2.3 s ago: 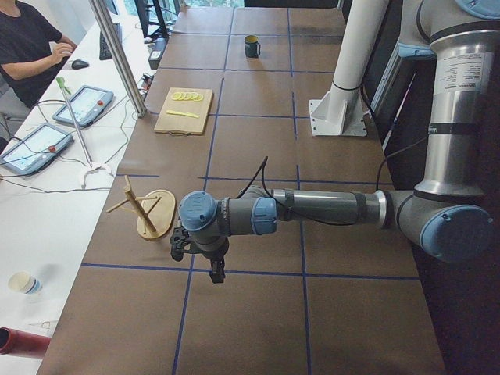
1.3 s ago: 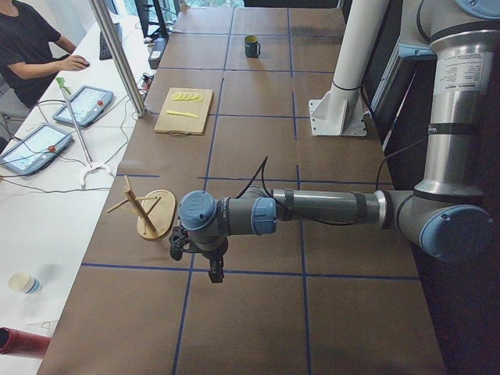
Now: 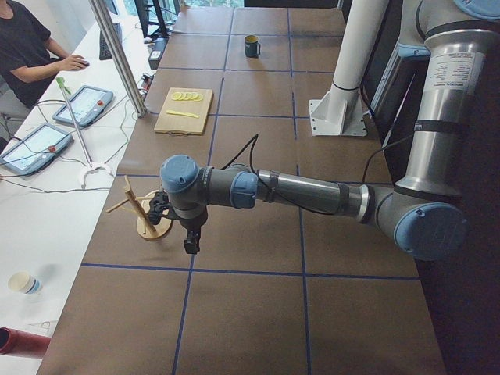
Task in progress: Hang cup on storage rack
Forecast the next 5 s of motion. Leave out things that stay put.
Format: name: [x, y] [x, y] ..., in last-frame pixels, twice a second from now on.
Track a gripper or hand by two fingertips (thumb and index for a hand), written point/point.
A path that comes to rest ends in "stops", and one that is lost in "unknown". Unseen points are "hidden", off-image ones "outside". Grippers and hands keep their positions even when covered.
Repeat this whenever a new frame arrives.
dark teal mug: [252, 47] [252, 47] [252, 47] [252, 47] [252, 47] [252, 46] [251, 44] [250, 43] [246, 62] [242, 82] [240, 94]
hand on the right: [69, 58]/[75, 59] [86, 47]/[92, 46] [98, 39]/[105, 36] [98, 39]/[105, 36] [98, 39]/[105, 36] [98, 41]/[105, 37] [98, 46]/[107, 41] [98, 50]/[108, 44] [98, 46]/[106, 41] [98, 42]/[105, 38] [98, 40]/[105, 37]
robot's left gripper: [197, 249]/[203, 222] [194, 237]/[203, 212] [198, 232]/[207, 208] [198, 232]/[207, 208] [200, 231]/[209, 207] stops
robot's right gripper: outside [241, 4]/outside [243, 18]/[244, 13] [248, 33]/[249, 28] [248, 39]/[250, 32] [248, 42]/[251, 36] [250, 42]/[250, 40] [249, 36]/[249, 36] [240, 45]/[241, 45] [243, 71]/[243, 71] [243, 92]/[243, 92]

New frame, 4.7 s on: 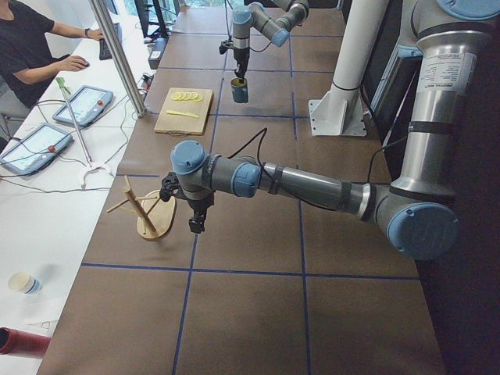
dark teal mug: [240, 91] [240, 97] [241, 104] [242, 108] stops
hand on the right: [98, 40]/[105, 37] [98, 40]/[105, 37] [98, 41]/[105, 37] [98, 41]/[105, 37] [98, 41]/[105, 37] [91, 42]/[97, 39] [83, 44]/[89, 42] [80, 45]/[84, 42] [79, 45]/[84, 43] [75, 48]/[82, 45] [75, 48]/[82, 45]
robot's left gripper: [202, 230]/[211, 206] [202, 230]/[211, 206] [202, 229]/[211, 205] [202, 230]/[211, 206] [201, 220]/[211, 197] [213, 179]/[227, 161] [229, 130]/[244, 116] [239, 119]/[255, 109] [243, 119]/[259, 111] [245, 119]/[260, 111] [240, 121]/[255, 114]
robot's right gripper: [242, 84]/[242, 83] [243, 95]/[243, 94] [243, 97]/[244, 97] [244, 101]/[247, 99] [238, 97]/[247, 88] [230, 73]/[239, 67] [227, 53]/[233, 47] [227, 43]/[230, 36] [228, 37]/[229, 30] stops

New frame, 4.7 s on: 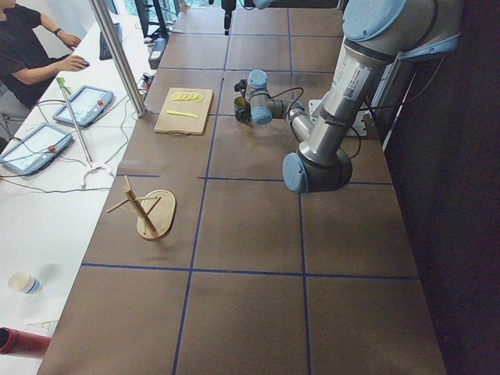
dark teal mug: [243, 109] [242, 109] [241, 108] [232, 104] [216, 100] [190, 99] [167, 105] [146, 117] [125, 130] [114, 139] [115, 146]
hand on the left: [80, 59]/[88, 63] [80, 59]/[88, 63] [80, 59]/[88, 63] [80, 59]/[88, 63] [80, 59]/[88, 63] [80, 59]/[88, 63] [79, 55]/[86, 59] [75, 48]/[83, 52] [72, 41]/[79, 45] stops
hand on the right: [73, 49]/[80, 46] [77, 47]/[83, 43] [80, 44]/[85, 41] [82, 42]/[87, 39] [81, 42]/[86, 39] [76, 47]/[82, 43] [72, 47]/[79, 43] [69, 44]/[76, 41] [67, 41]/[74, 39] [64, 39]/[72, 39] [63, 39]/[71, 40]
robot's left gripper: [242, 120]/[257, 113] [241, 121]/[255, 114] [245, 120]/[253, 116] [245, 114]/[248, 112] [224, 110]/[226, 107] [204, 106]/[205, 102] [183, 100]/[182, 95] [164, 105]/[161, 100] [139, 116]/[135, 112] [122, 127]/[118, 124] [122, 135]/[117, 133]
robot's right gripper: [227, 36]/[228, 29] [227, 36]/[228, 28] [226, 36]/[228, 28] [226, 34]/[228, 27] [225, 24]/[226, 17] [230, 7]/outside outside stops

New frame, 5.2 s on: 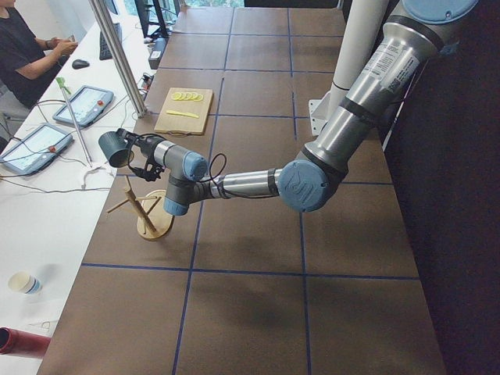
dark teal mug: [116, 148] [118, 153] [116, 160] [119, 163] [124, 164] [129, 168] [131, 174] [131, 178] [130, 182] [128, 187] [125, 192]
robot's left gripper: [126, 135]/[121, 133] [129, 139]/[124, 137] [125, 148]/[121, 146] [127, 151]/[123, 150] [133, 151]/[128, 150] [139, 153]/[134, 151] [140, 162]/[136, 161] [140, 167]/[135, 166] [139, 169]/[135, 168] [137, 176]/[132, 175] [140, 184]/[127, 182]

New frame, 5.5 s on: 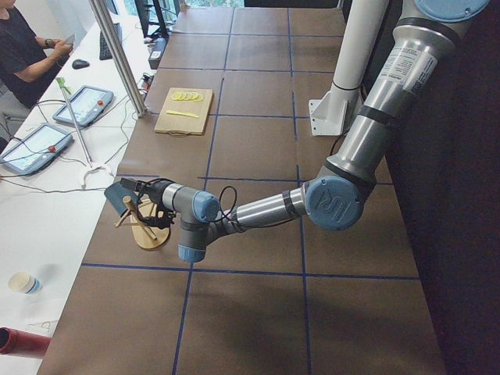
hand on the left: [65, 41]/[73, 45] [65, 41]/[73, 46] [65, 41]/[73, 46] [64, 41]/[73, 45] [64, 41]/[72, 44] [63, 41]/[71, 44] [64, 42]/[71, 43] [64, 46]/[70, 46] [66, 56]/[70, 54] [63, 60]/[68, 58] [61, 63]/[66, 61]
hand on the right: [61, 41]/[67, 44] [61, 41]/[67, 44] [62, 41]/[67, 44] [61, 40]/[67, 43] [61, 40]/[67, 43] [60, 40]/[66, 42] [60, 39]/[66, 42] [64, 41]/[70, 41] [75, 47]/[81, 41] [80, 44]/[85, 39] [84, 41]/[88, 37]
robot's left gripper: [145, 185]/[123, 181] [142, 167]/[118, 161] [150, 146]/[127, 132] [147, 157]/[136, 129] [146, 174]/[147, 145] [149, 192]/[156, 165] [160, 237]/[171, 211] [198, 277]/[204, 248] [207, 280]/[213, 250] stops

